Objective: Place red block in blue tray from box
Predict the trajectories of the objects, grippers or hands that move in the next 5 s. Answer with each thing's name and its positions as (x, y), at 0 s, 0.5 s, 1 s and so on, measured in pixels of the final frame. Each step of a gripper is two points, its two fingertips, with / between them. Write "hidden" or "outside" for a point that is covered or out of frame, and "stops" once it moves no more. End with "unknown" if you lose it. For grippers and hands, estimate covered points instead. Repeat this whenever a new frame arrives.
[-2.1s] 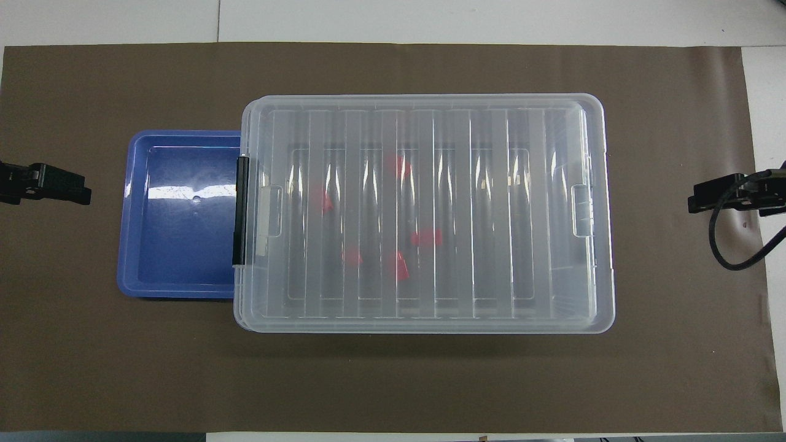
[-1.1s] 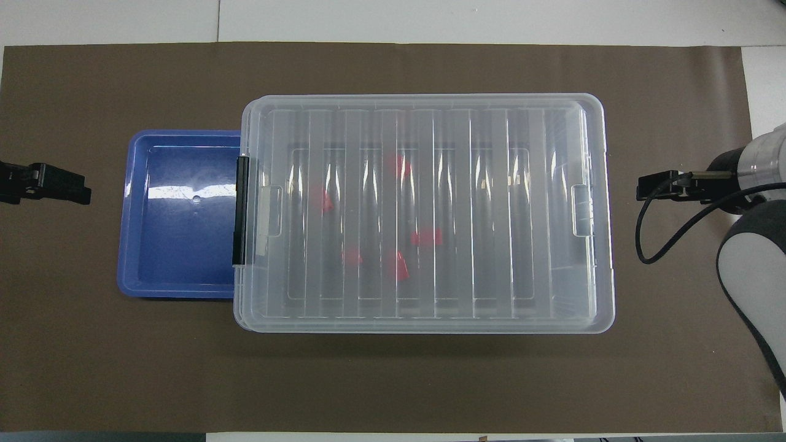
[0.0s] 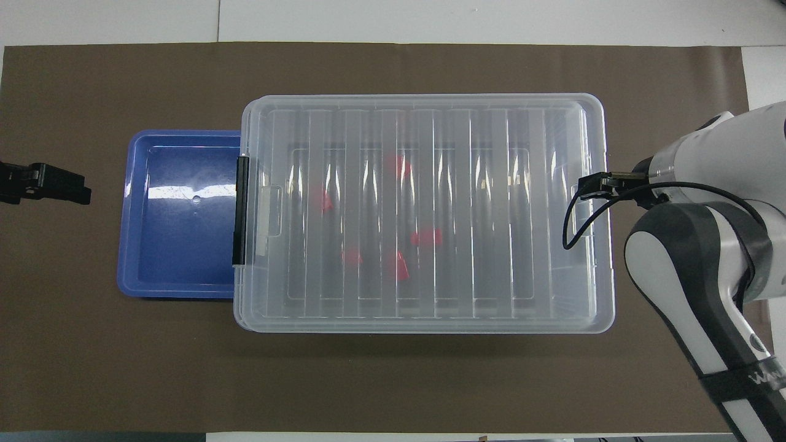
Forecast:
clear plastic box lid: (427, 212) (433, 212) (454, 213) (487, 214) (512, 214) (534, 214) (546, 214) stops
robot's left gripper: (79, 194)/(13, 195) (79, 194)/(12, 195) (79, 194)/(12, 195) (79, 194)/(12, 195) (80, 194)/(13, 195) (128, 191)/(62, 187) (247, 194)/(187, 198) (306, 195)/(254, 208) (333, 193)/(288, 208) (342, 199)/(302, 212) (342, 196)/(306, 208)
robot's right gripper: (639, 198)/(587, 192) (640, 202)/(589, 196) (669, 200)/(618, 198) (705, 200)/(654, 201) (729, 201)/(679, 205) (751, 201)/(700, 206) (765, 202)/(714, 209) (763, 189)/(709, 197) outside/(721, 196) (769, 194)/(704, 200) (765, 185)/(700, 190)

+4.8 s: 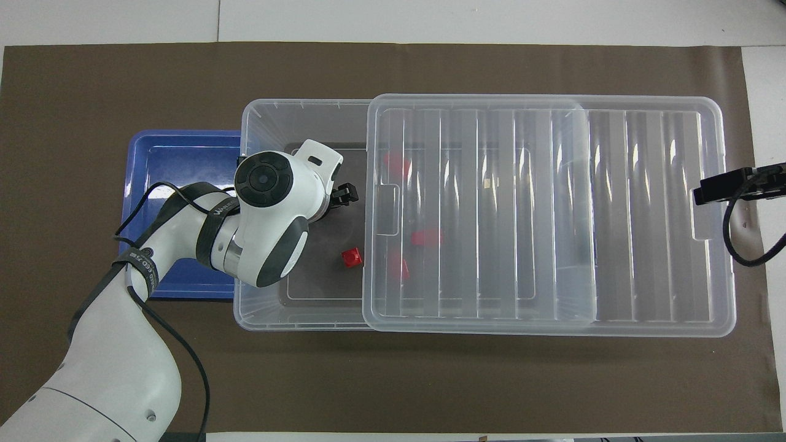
clear plastic box lid: (548, 214) (548, 214) (548, 214) (548, 214) (548, 214) (548, 214) (548, 214) (528, 213) (500, 212) (478, 213) (460, 213)
red block: hidden (322, 198) (311, 195) (279, 202) (205, 202) (182, 201) (188, 201) stops
robot's left gripper: (343, 196)/(305, 209) (326, 197)/(309, 201) (314, 190)/(297, 195) (281, 200)/(262, 205) (212, 205)/(192, 206) (187, 202)/(169, 203) (193, 202)/(177, 203) (204, 200)/(169, 200) (178, 195)/(129, 195) (133, 176)/(73, 177) (68, 184)/(1, 189)
robot's right gripper: (766, 191)/(701, 196) (764, 185)/(699, 190) (766, 185)/(701, 190) (761, 188)/(701, 194) (773, 199)/(764, 201) (753, 207)/(752, 207) (740, 208)/(739, 208) (713, 204)/(713, 204) (680, 203)/(680, 203) (650, 203)/(649, 203) (626, 204)/(625, 204)

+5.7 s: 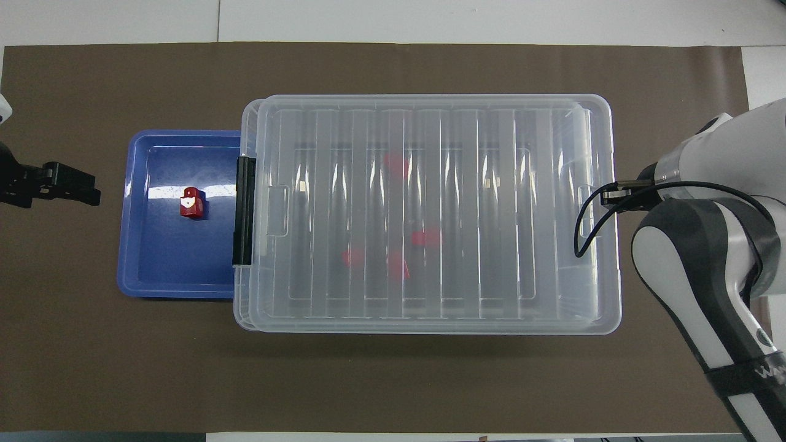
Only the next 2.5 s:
robot's right gripper: (616, 205)/(615, 205) (610, 206)/(610, 206) (644, 204)/(636, 203) (748, 207)/(687, 203) outside/(727, 198) outside/(721, 189)

